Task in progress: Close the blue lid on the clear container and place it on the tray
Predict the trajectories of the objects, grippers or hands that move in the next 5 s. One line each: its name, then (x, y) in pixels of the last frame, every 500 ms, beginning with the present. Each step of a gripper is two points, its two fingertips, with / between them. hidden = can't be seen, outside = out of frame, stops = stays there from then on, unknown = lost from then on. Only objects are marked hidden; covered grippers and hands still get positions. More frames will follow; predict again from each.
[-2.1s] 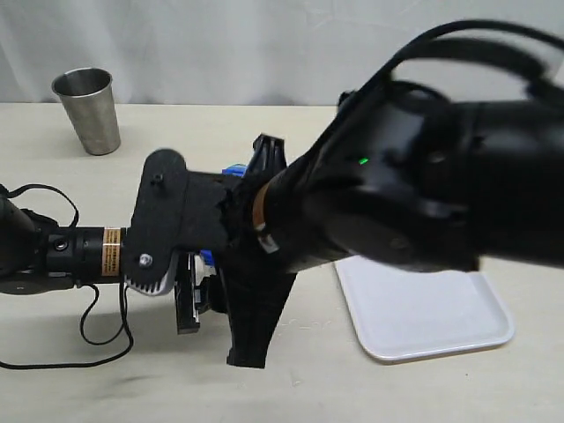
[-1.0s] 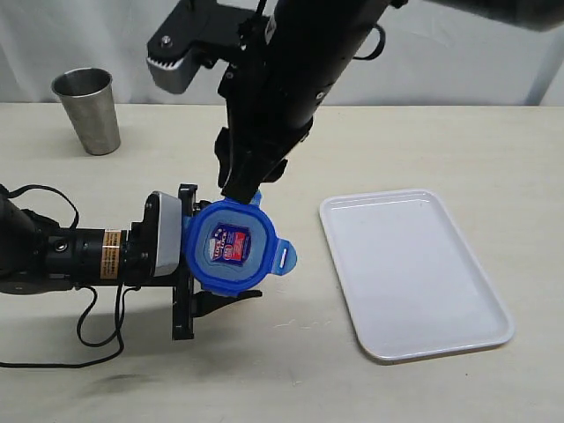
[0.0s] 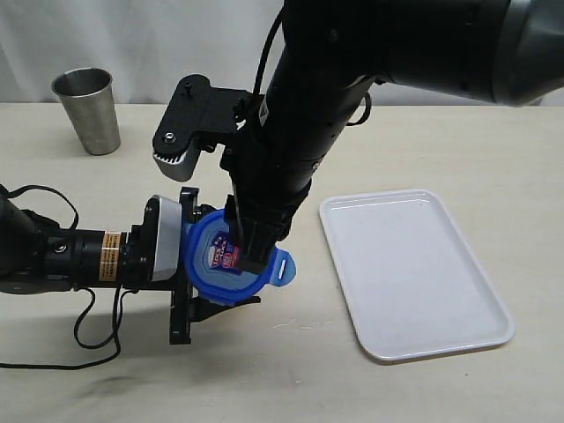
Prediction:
clear container with blue lid: (234, 256) (232, 251) (231, 247) (228, 222) (228, 221) (225, 223) (216, 217) (204, 212) (214, 215) (226, 218) (230, 219)
robot's left gripper: (261, 235)/(261, 298) (263, 244)/(259, 308) (259, 237)/(259, 301) (248, 210)/(264, 257) (247, 209)/(264, 255) (246, 213)/(262, 259) (241, 210)/(258, 255) (229, 205)/(250, 246) (236, 207)/(255, 251) (236, 218)/(248, 267) (240, 208)/(252, 259)
robot's right gripper: (236, 249)/(246, 210) (234, 271)/(243, 241) (234, 258)/(245, 230) (234, 139)/(276, 113) (254, 177)/(291, 170) (238, 210)/(275, 206) (229, 209)/(256, 207) (203, 202)/(231, 203) (226, 211)/(257, 209) (276, 209)/(300, 202) (233, 161)/(262, 146)

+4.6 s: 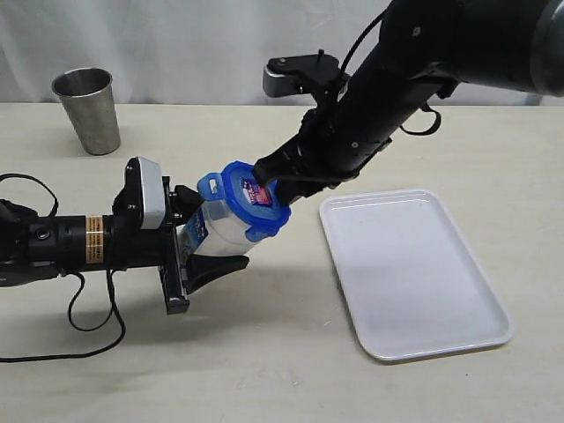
clear container with blue lid: (228, 219) (230, 219) (230, 223) (229, 232) (225, 237) (227, 233) (235, 224) stops
robot's left gripper: (237, 216)/(249, 265) (240, 208)/(251, 259) (240, 209)/(251, 261) (236, 219)/(246, 270) (234, 217)/(246, 267) (234, 207)/(247, 256) (238, 206)/(250, 257) (241, 201)/(251, 256) (243, 203)/(251, 259) (239, 202)/(251, 251) (235, 206)/(250, 251)
robot's right gripper: (276, 202)/(300, 195) (243, 167)/(271, 147) (207, 187)/(238, 168) (218, 213)/(243, 195) (229, 219)/(248, 200) (243, 246)/(253, 234) (273, 91)/(289, 78) (344, 213)/(347, 212) (283, 219)/(286, 218) (268, 205)/(270, 204) (274, 121)/(277, 120)

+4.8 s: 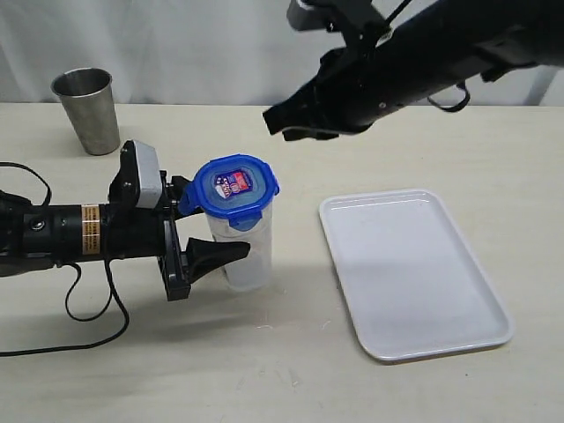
clear container with blue lid: (238, 220) (236, 224) (236, 226) (238, 227) (237, 227) (234, 227) (233, 230) (235, 227) (237, 226) (234, 226) (227, 229)
robot's left gripper: (236, 205)/(250, 251) (234, 208)/(249, 252) (234, 207)/(250, 251) (247, 203)/(268, 247) (247, 203)/(267, 245) (244, 204)/(264, 246) (248, 208)/(263, 256) (247, 209)/(261, 257) (247, 206)/(262, 254) (242, 204)/(259, 251) (237, 208)/(254, 255)
robot's right gripper: (283, 136)/(285, 135) (245, 179)/(248, 178) (244, 181)/(246, 180) (244, 180)/(246, 179) (235, 179)/(245, 175) (219, 173)/(247, 155) (239, 184)/(242, 182) (275, 183)/(277, 181) (262, 166)/(269, 161) (198, 182)/(229, 169) (217, 202)/(254, 184)

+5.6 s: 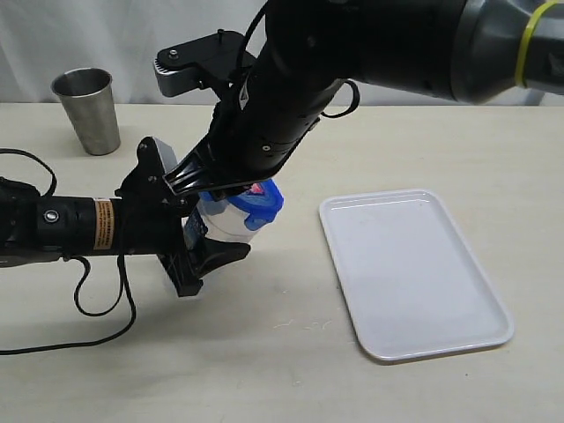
clear container with blue lid: (223, 227) (218, 237) (216, 239) (218, 233) (217, 210) (179, 203) (146, 203) (110, 193) (111, 161) (141, 186) (164, 210)
robot's left gripper: (232, 208)/(251, 252) (230, 214)/(248, 258) (227, 216)/(245, 260) (233, 210)/(251, 254) (233, 188)/(253, 234) (182, 171)/(199, 219) (172, 184)/(178, 234) (133, 163)/(131, 212) (123, 98)/(124, 147) (158, 164)/(159, 214) (216, 184)/(233, 228)
robot's right gripper: (216, 198)/(230, 190) (220, 206)/(244, 193) (228, 215)/(245, 201) (228, 198)/(246, 184) (216, 120)/(261, 87) (350, 111)/(355, 107) (450, 116)/(454, 112) (457, 148)/(461, 144) (456, 141)/(460, 137) stops

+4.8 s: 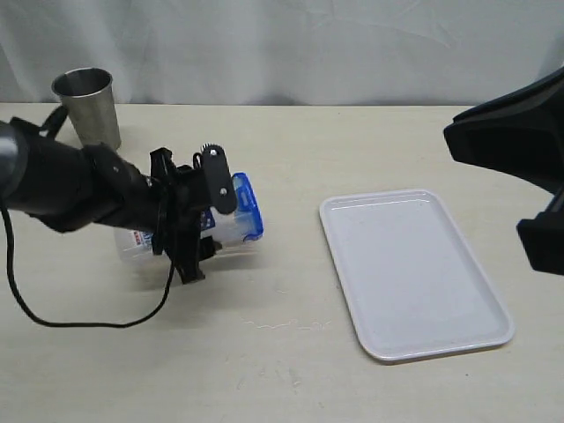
clear container with blue lid: (189, 222) (115, 185) (90, 189) (141, 173) (305, 124) (386, 122) (395, 158) (403, 181) (399, 201) (400, 219) (422, 223)
robot's left gripper: (206, 198)/(219, 247) (136, 169)/(150, 214) (48, 165)/(58, 214) (171, 181)/(181, 222) (331, 110)/(335, 159) (421, 120)/(431, 171) (405, 152)/(420, 195) (423, 164)/(434, 209) (416, 165)/(432, 209) (407, 200)/(421, 240) (437, 210)/(448, 252)
robot's right gripper: (456, 141)/(460, 137) (455, 139)/(459, 135) (453, 133)/(457, 129) (452, 135)/(456, 131) (510, 105)/(515, 103) (496, 134)/(500, 133) (438, 115)/(442, 114) (513, 137)/(517, 137) (453, 148)/(457, 147) (451, 135)/(454, 135) (435, 147)/(439, 147)

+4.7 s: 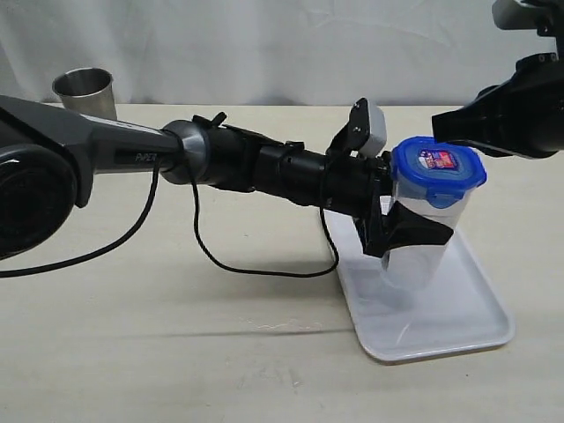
clear container with blue lid: (428, 211) (419, 231) (418, 231) (416, 231) (416, 230) (418, 229) (417, 230) (419, 232) stops
robot's left gripper: (441, 191)/(452, 234) (434, 212)/(445, 254) (433, 214)/(444, 256) (432, 215)/(443, 264) (416, 223)/(420, 273) (389, 217)/(391, 265) (338, 223)/(338, 231) (293, 176)/(293, 176) (250, 79)/(250, 79) outside outside
robot's right gripper: (446, 134)/(449, 134) (434, 155)/(437, 154) (423, 191)/(426, 190) (422, 190)/(425, 190) (422, 190)/(425, 190) (422, 190)/(425, 190) (422, 191)/(425, 190) (449, 132)/(452, 131) outside outside outside

